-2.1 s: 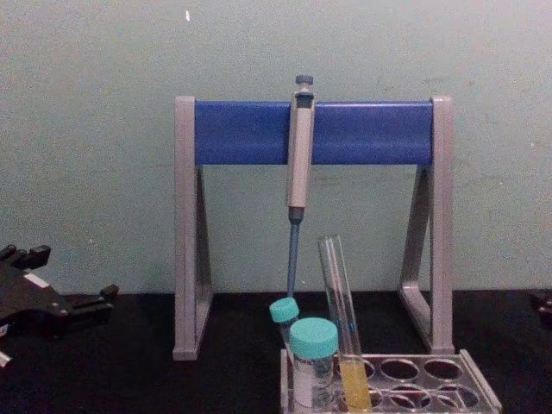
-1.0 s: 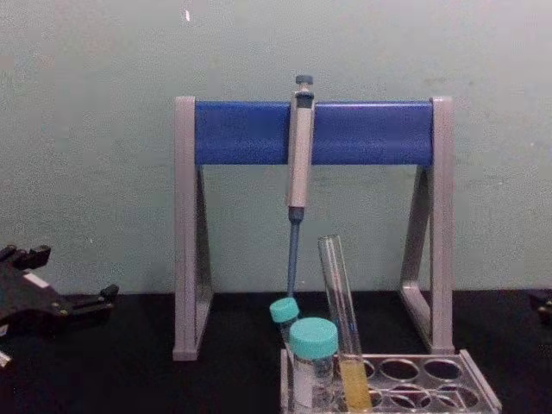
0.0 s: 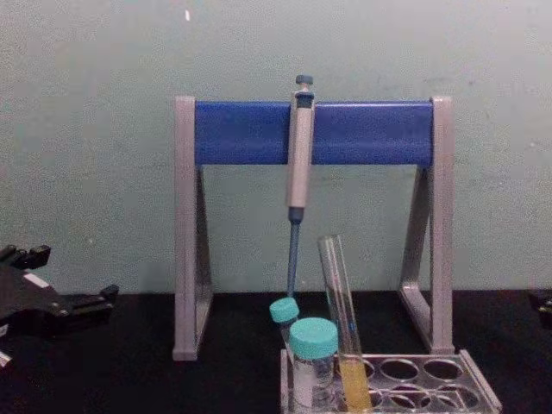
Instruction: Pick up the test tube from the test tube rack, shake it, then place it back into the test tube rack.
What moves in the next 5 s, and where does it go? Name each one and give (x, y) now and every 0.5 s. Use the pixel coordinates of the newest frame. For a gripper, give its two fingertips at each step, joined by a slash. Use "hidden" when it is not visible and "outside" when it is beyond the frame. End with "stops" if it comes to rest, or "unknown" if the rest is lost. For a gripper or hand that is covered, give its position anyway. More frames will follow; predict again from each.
robot's right gripper: (535, 295)/outside (535, 299)/outside (508, 293)/outside (431, 306)/(467, 275) (370, 311)/(404, 281) (343, 311)/(379, 284) (327, 313)/(364, 287) (322, 314)/(359, 288) (324, 312)/(356, 289) (334, 304)/(349, 294) (340, 302)/(348, 296)

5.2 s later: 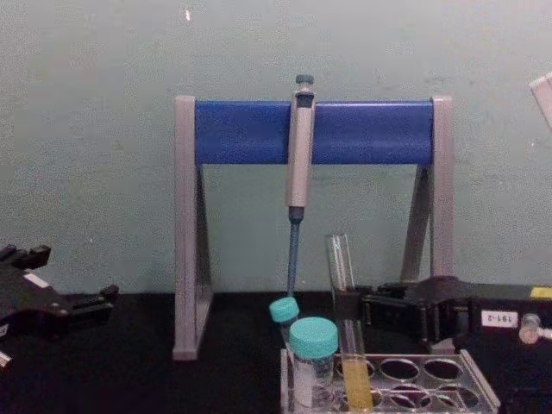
glass test tube with yellow liquid: (351, 335) (350, 330) (349, 315) (358, 286) (376, 246) (393, 205) (405, 186) (408, 200) (415, 194) (423, 182) (419, 176)
robot's right gripper: (340, 302)/(348, 296) (339, 300)/(348, 294) (338, 279)/(346, 272) (351, 243)/(359, 235) (386, 148)/(396, 144) (401, 130)/(411, 127) (409, 138)/(419, 134) (423, 156)/(430, 150) (371, 123)/(380, 119) (388, 116)/(399, 113) (425, 131)/(434, 127)

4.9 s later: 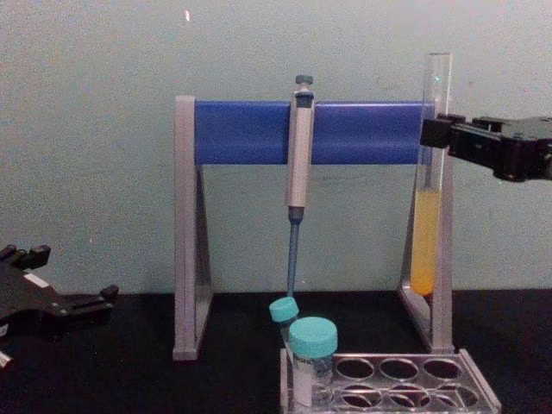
glass test tube with yellow liquid: (430, 173) (380, 172) (359, 158) (386, 160) (390, 160) (377, 156) (373, 154) (380, 156) (379, 170) (375, 211) (375, 257)
robot's right gripper: (427, 128)/(437, 124) (361, 123)/(371, 119) (358, 110)/(369, 107) (379, 114)/(389, 111) (415, 127)/(424, 122) (365, 115)/(374, 112) (376, 107)/(386, 104) (379, 111)/(389, 108) (377, 107)/(387, 104) (376, 165)/(384, 159) (373, 212)/(380, 204)

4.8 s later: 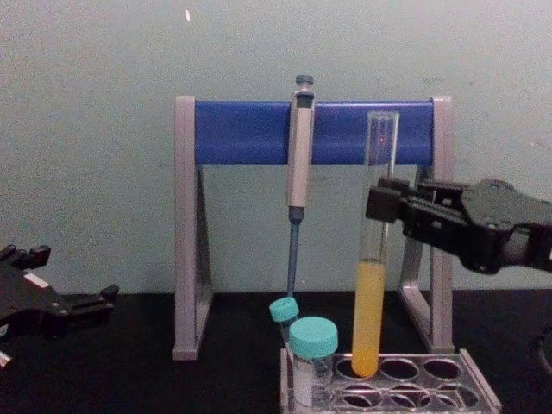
glass test tube with yellow liquid: (373, 244) (376, 276) (375, 286) (369, 295) (367, 309) (367, 325) (367, 337) (367, 338) (347, 338) stops
robot's right gripper: (372, 197)/(379, 188) (375, 228)/(381, 219) (375, 246)/(382, 237) (368, 246)/(375, 237) (364, 268)/(371, 258) (364, 291)/(372, 281) (362, 311)/(370, 301) (362, 313)/(370, 303) (354, 323)/(371, 300) (346, 333)/(379, 290) (352, 270)/(388, 228)

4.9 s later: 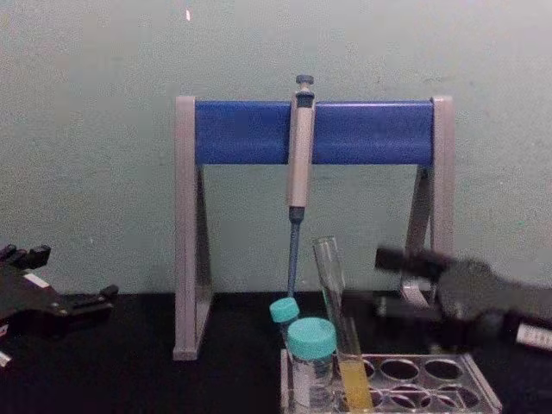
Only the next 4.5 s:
robot's right gripper: (345, 296)/(381, 251) (443, 213)/(501, 197) (471, 293)/(537, 279) (477, 334)/(545, 322) stops

